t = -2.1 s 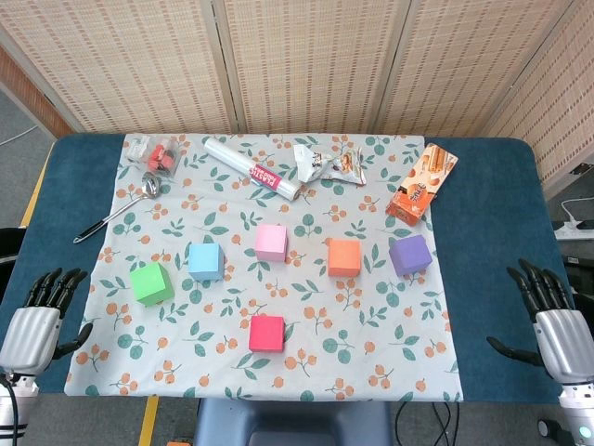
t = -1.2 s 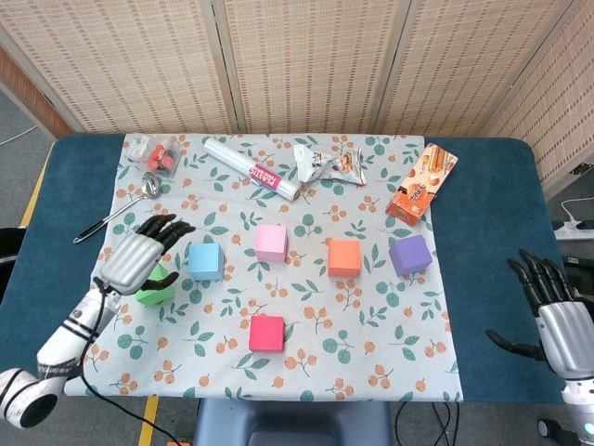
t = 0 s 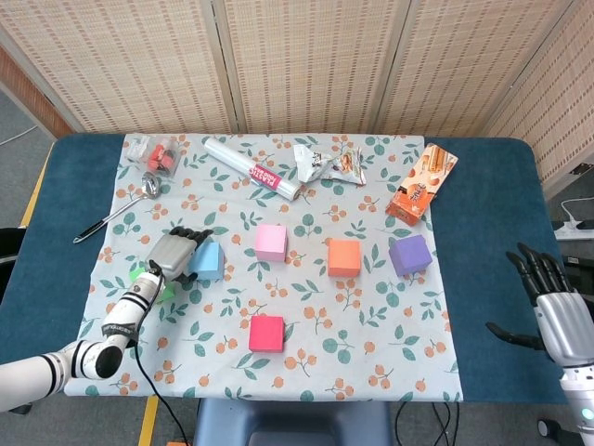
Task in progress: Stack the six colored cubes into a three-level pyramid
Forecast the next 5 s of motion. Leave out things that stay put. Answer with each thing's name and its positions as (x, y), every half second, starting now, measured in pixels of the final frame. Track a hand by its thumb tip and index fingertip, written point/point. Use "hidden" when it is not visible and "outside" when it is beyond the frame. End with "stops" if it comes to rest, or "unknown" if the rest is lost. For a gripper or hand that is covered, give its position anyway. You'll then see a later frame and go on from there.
light blue cube: (206, 261) (223, 246) (238, 240) (239, 242) stops
left robot hand: (196, 276)/(212, 231) (213, 260)/(226, 224) (229, 254)/(241, 220) (232, 254)/(244, 221) (235, 254)/(248, 221) (236, 254)/(249, 221) (236, 255)/(252, 218) (227, 257)/(244, 211) (187, 255)/(200, 203) (172, 272)/(185, 220) (172, 278)/(185, 226)
right robot hand: (486, 323)/(507, 253) (489, 324)/(509, 253) (492, 324)/(514, 254) (495, 326)/(516, 254) (498, 327)/(522, 256) (501, 327)/(526, 256) (502, 327)/(526, 256) (486, 319)/(505, 248) (417, 291)/(417, 226) (356, 276)/(348, 230) (349, 274)/(343, 234)

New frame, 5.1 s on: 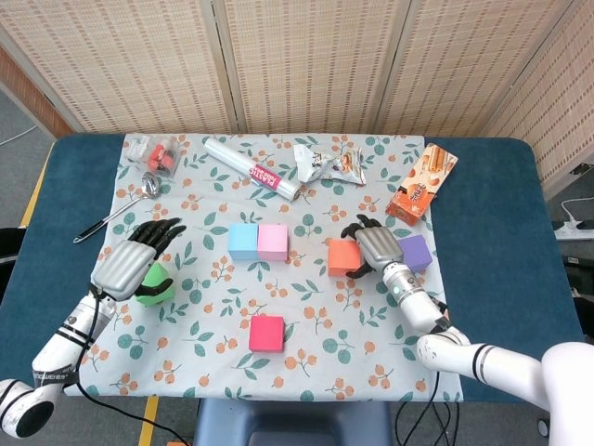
orange cube: (344, 258) (333, 240) (309, 237) (304, 241) stops
left robot hand: (172, 280)/(185, 227) (171, 278)/(186, 226) (168, 281)/(183, 228) (167, 284)/(182, 232) (167, 286)/(182, 233) (166, 286)/(181, 233) (166, 287)/(181, 234) (167, 288)/(182, 235) (159, 287)/(173, 235) (150, 295)/(162, 244) (150, 300)/(157, 251)
right robot hand: (347, 274)/(342, 235) (336, 255)/(332, 218) (312, 249)/(306, 215) (307, 253)/(302, 220) (305, 255)/(300, 221) (304, 255)/(299, 222) (303, 255)/(297, 222) (304, 257)/(293, 214) (337, 252)/(327, 197) (401, 259)/(400, 195) (441, 271)/(447, 205)

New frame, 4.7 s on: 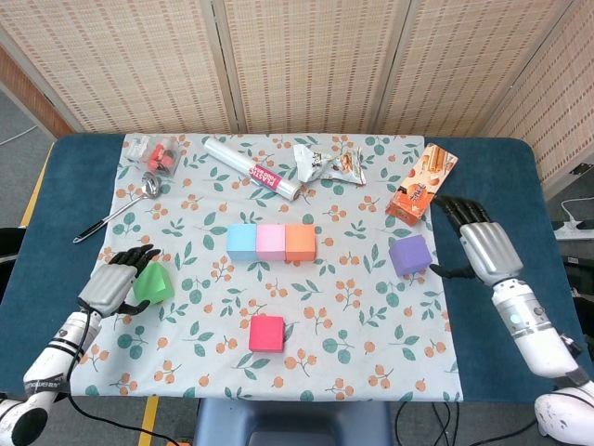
green cube: (151, 284) (151, 284) (152, 282) (204, 253) (249, 236) (251, 229) stops
left robot hand: (148, 301)/(160, 251) (150, 300)/(155, 251) (150, 295)/(151, 260) (199, 267)/(209, 231) (242, 249)/(259, 215) (246, 241)/(262, 208) (248, 241)/(263, 209) (248, 242)/(263, 209) (247, 243)/(262, 208) (245, 245)/(265, 205) (246, 250)/(268, 205)
right robot hand: (430, 266)/(433, 199) (448, 275)/(456, 209) (456, 278)/(465, 212) (463, 280)/(475, 215) (470, 280)/(484, 215) (472, 279)/(488, 214) (473, 279)/(489, 214) (474, 279)/(491, 214) stops

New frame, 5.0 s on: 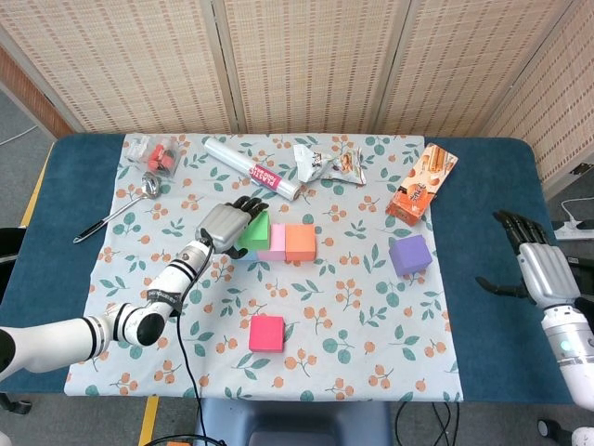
purple cube: (410, 256) (410, 256) (410, 256) (409, 254) (405, 248) (365, 242) (317, 233) (306, 227) (297, 228) (292, 230) (289, 230)
left robot hand: (246, 250)/(268, 205) (221, 243)/(239, 192) (169, 256)/(179, 207) (160, 265)/(169, 217) (158, 267)/(166, 217) (155, 276)/(165, 228) (151, 280)/(161, 230) (150, 280)/(158, 231) (149, 281)/(156, 232) stops
right robot hand: (476, 278)/(494, 214) (457, 287)/(464, 221) (421, 272)/(417, 218) (413, 269)/(405, 223) (406, 264)/(404, 227) (367, 258)/(365, 219) (318, 249)/(317, 208) (306, 242)/(307, 202) (296, 241)/(298, 202) (290, 243)/(294, 204) (287, 244)/(290, 204)

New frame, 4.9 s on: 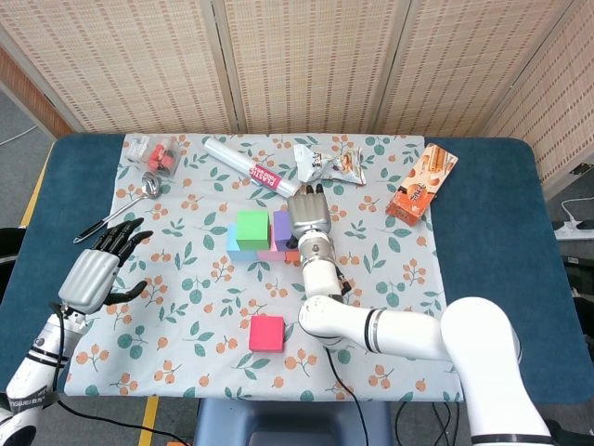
left robot hand: (146, 282)/(152, 232) (145, 281)/(150, 232) (144, 281)/(149, 232) (143, 281)/(149, 232) (144, 282)/(149, 232) (146, 281)/(152, 231) (152, 281)/(161, 232) (164, 291)/(178, 245) (193, 320)/(216, 277) (237, 350)/(270, 308) (253, 351)/(282, 308)
right robot hand: (288, 244)/(291, 204) (285, 243)/(287, 203) (282, 242)/(284, 203) (282, 244)/(283, 202) (282, 245)/(282, 197) (283, 247)/(280, 190) (291, 250)/(288, 190) (325, 251)/(323, 187) (378, 258)/(379, 192) (417, 264)/(421, 199) (425, 269)/(430, 206)

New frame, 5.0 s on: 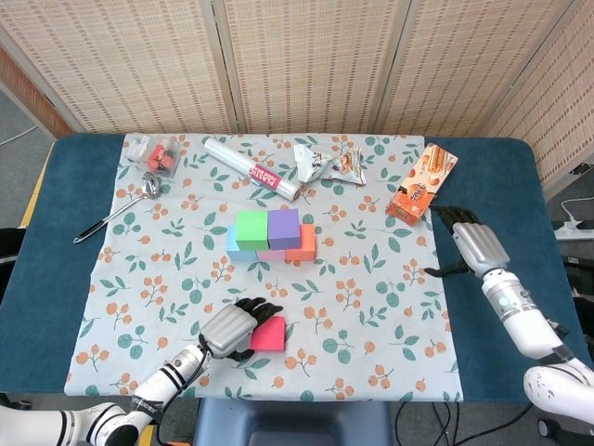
red cube: (266, 334) (263, 312) (259, 280) (252, 216) (260, 214) (260, 217) stops
left robot hand: (253, 351)/(282, 308) (249, 332)/(272, 289) (244, 300)/(261, 257) (238, 235)/(252, 190) (246, 230)/(264, 190) (247, 232)/(266, 194) (247, 232)/(266, 194) (249, 232)/(268, 193) stops
right robot hand: (425, 269)/(430, 206) (433, 265)/(442, 202) (444, 260)/(457, 196) (460, 256)/(478, 188) (466, 254)/(485, 187) (466, 257)/(484, 190) (467, 257)/(487, 191) (469, 257)/(489, 191) (472, 257)/(493, 191) stops

